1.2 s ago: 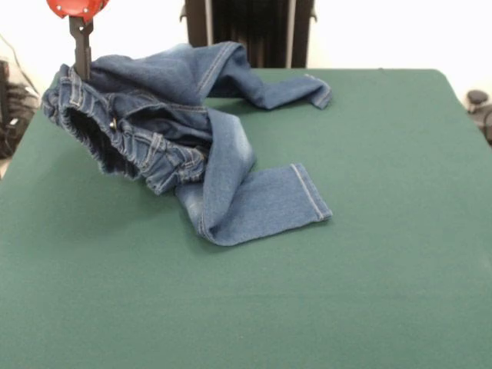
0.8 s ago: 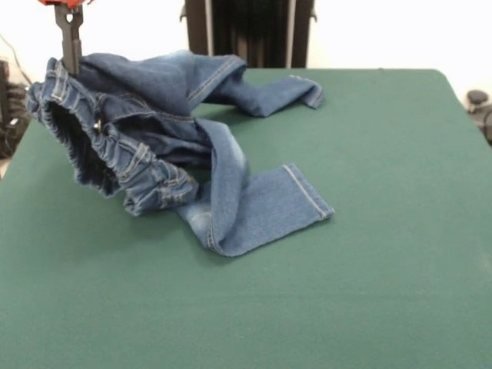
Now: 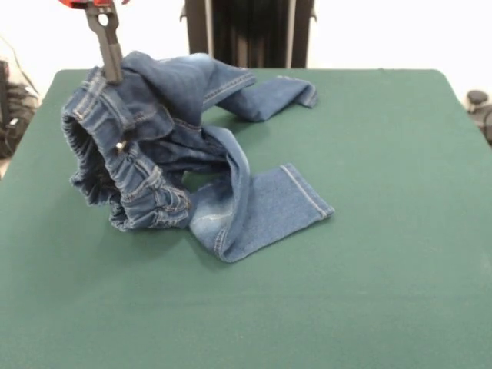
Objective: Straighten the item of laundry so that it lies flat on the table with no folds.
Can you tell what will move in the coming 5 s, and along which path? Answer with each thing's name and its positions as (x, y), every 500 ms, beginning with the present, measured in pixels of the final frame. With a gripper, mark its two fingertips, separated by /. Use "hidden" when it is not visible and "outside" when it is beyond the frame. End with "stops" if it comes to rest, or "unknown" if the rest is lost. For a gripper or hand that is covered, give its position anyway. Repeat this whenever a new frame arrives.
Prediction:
blue denim jeans: (183, 149) (195, 151) (190, 163) (185, 180) (180, 203) (175, 226) (150, 236) (140, 241) (136, 244) stops
red and black gripper: (115, 82)/(114, 78) (146, 90)/(145, 85) (135, 99)/(134, 94) (131, 108)/(130, 103) (115, 153)/(113, 148) (96, 202)/(94, 198) (32, 237)/(29, 233) outside outside outside outside

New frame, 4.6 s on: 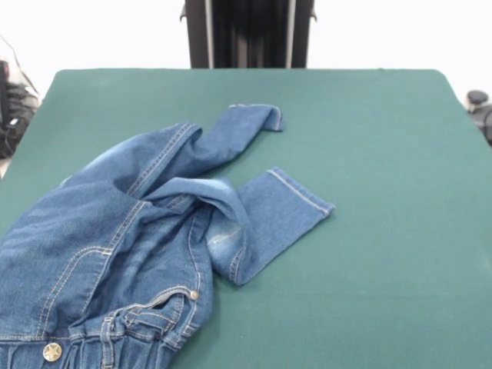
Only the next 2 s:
red and black gripper: outside outside outside (9, 66)/(3, 55) (46, 68)/(34, 56)

